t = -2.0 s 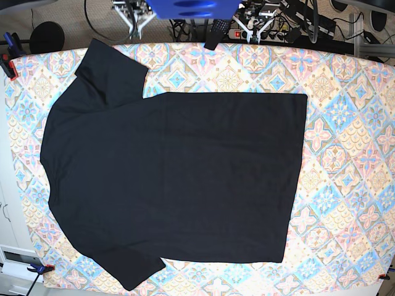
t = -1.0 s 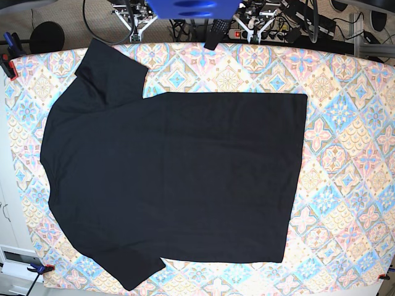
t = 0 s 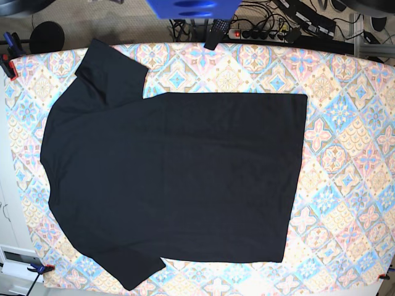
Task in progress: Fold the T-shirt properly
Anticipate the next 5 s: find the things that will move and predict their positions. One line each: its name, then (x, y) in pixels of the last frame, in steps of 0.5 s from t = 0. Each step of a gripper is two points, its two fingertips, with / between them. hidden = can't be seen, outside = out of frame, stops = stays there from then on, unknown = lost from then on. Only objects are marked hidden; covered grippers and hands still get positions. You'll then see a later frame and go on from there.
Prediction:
robot's left gripper: outside outside (296, 53)/(295, 53) (292, 92)/(291, 92) (296, 90)/(288, 98) (289, 93)/(283, 102) (285, 104)/(284, 105) (284, 99)/(284, 99) stops
robot's right gripper: outside outside (57, 23)/(57, 23) (64, 47)/(64, 47) (64, 48)/(64, 48) (64, 48)/(64, 48) (64, 49)/(64, 49) (67, 86)/(58, 81) (78, 74)/(70, 68) (90, 72)/(79, 63) (97, 80)/(86, 70)

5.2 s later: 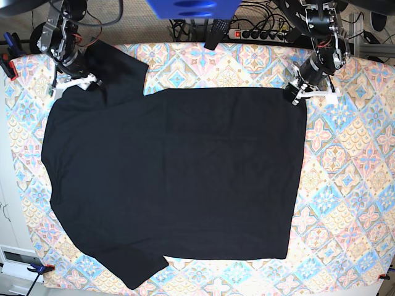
black T-shirt: (169, 167) (173, 158) (170, 146) (169, 146) (167, 149) (166, 155) stops
robot's left gripper: (286, 98)/(286, 99) (294, 90)/(294, 90) (297, 59)/(297, 59) (296, 58)/(296, 59) (297, 117)/(296, 117) (287, 132)/(287, 132) (291, 132)/(288, 135) (295, 106)/(291, 113) (292, 91)/(288, 99) (284, 110)/(282, 118) (281, 109)/(281, 109)
robot's right gripper: (104, 79)/(92, 71) (102, 57)/(101, 57) (90, 32)/(89, 32) (88, 28)/(88, 27) (85, 89)/(85, 88) (90, 118)/(89, 117) (91, 134)/(85, 130) (83, 105)/(71, 99) (84, 98)/(72, 91) (83, 96)/(72, 89) (71, 79)/(61, 70)

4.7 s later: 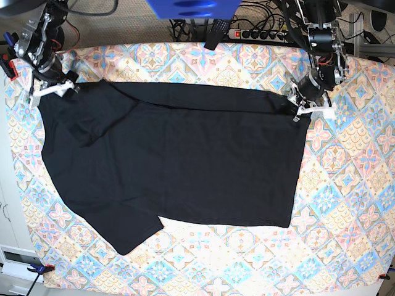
black T-shirt: (166, 154) (167, 153) (168, 150) (169, 150) (169, 150) (169, 148) (171, 129) (172, 117) stops
robot's left gripper: (282, 112)/(281, 112) (281, 103)/(281, 104) (281, 95)/(281, 96) (281, 94)/(281, 95) (281, 94)/(280, 95) (281, 93)/(280, 94) (283, 70)/(283, 71) (288, 58)/(288, 59) (294, 53)/(291, 61) (337, 83)/(332, 90) (321, 140)/(314, 147)
robot's right gripper: (78, 86)/(67, 78) (72, 84)/(61, 72) (73, 96)/(62, 84) (74, 90)/(64, 77) (70, 97)/(62, 84) (65, 88)/(62, 84) (67, 59)/(64, 57) (68, 50)/(63, 46) (58, 50)/(47, 43) (44, 69)/(31, 63) (58, 96)/(44, 91)

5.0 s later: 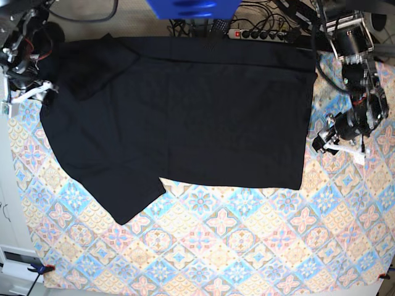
black T-shirt: (172, 115) (172, 115) (171, 114) (170, 112) (170, 108) (169, 108) (169, 107) (170, 107) (174, 106) (175, 99) (172, 86)
robot's left gripper: (321, 140)/(314, 147) (307, 161)/(298, 167) (288, 166)/(281, 169) (290, 153)/(289, 153) (305, 138)/(305, 139) (304, 129)/(303, 130) (304, 129)/(303, 129) (303, 129)/(303, 130) (305, 141)/(304, 141) (307, 143)/(306, 143) (303, 105)/(302, 105)
robot's right gripper: (58, 96)/(44, 91) (73, 106)/(59, 102) (72, 107)/(58, 103) (79, 131)/(63, 131) (74, 139)/(61, 141) (82, 163)/(68, 164) (88, 152)/(75, 154) (87, 151)/(85, 151) (74, 162)/(73, 163) (44, 146)/(42, 146) (49, 107)/(47, 107)

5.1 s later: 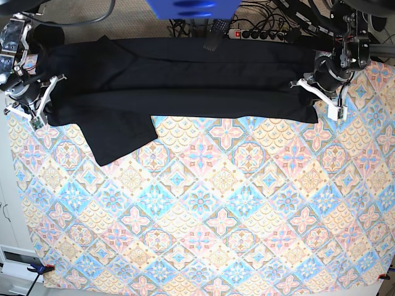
robot's left gripper: (303, 100)/(302, 100) (297, 81)/(292, 81) (322, 98)/(309, 101) (322, 101)/(309, 103) (322, 100)/(309, 103) (322, 101)/(309, 103) (322, 101)/(309, 104) (322, 101)/(309, 104) (321, 103)/(308, 106) stops
robot's right gripper: (49, 102)/(48, 103) (55, 80)/(48, 85) (47, 105)/(39, 110) (83, 136)/(72, 144) (96, 136)/(85, 142) (107, 134)/(100, 139) (103, 125)/(102, 126) (80, 119)/(77, 121) (88, 134)/(77, 139) (97, 134)/(81, 140) (109, 137)/(101, 140)

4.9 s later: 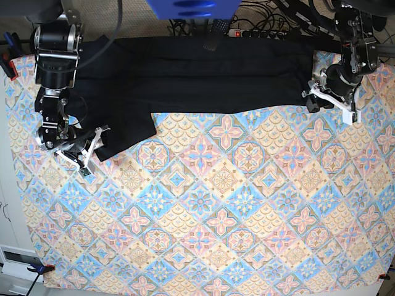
black T-shirt: (169, 81) (170, 79) (172, 76) (174, 75) (174, 75) (174, 75) (174, 75) (202, 83) (213, 84) (197, 81) (194, 81)
robot's left gripper: (321, 104)/(308, 107) (321, 104)/(308, 107) (321, 104)/(308, 107) (322, 104)/(309, 107) (329, 89)/(316, 89) (314, 70)/(300, 70) (298, 69)/(291, 69) (340, 101)/(340, 101) (342, 115)/(342, 115) (277, 97)/(276, 97) (246, 88)/(244, 88)
robot's right gripper: (106, 135)/(95, 140) (106, 125)/(104, 126) (83, 97)/(80, 99) (82, 61)/(80, 62) (75, 61)/(63, 69) (76, 70)/(63, 77) (76, 69)/(63, 77) (76, 71)/(64, 78) (75, 74)/(63, 81) (64, 77)/(51, 83) (49, 82)/(36, 88)

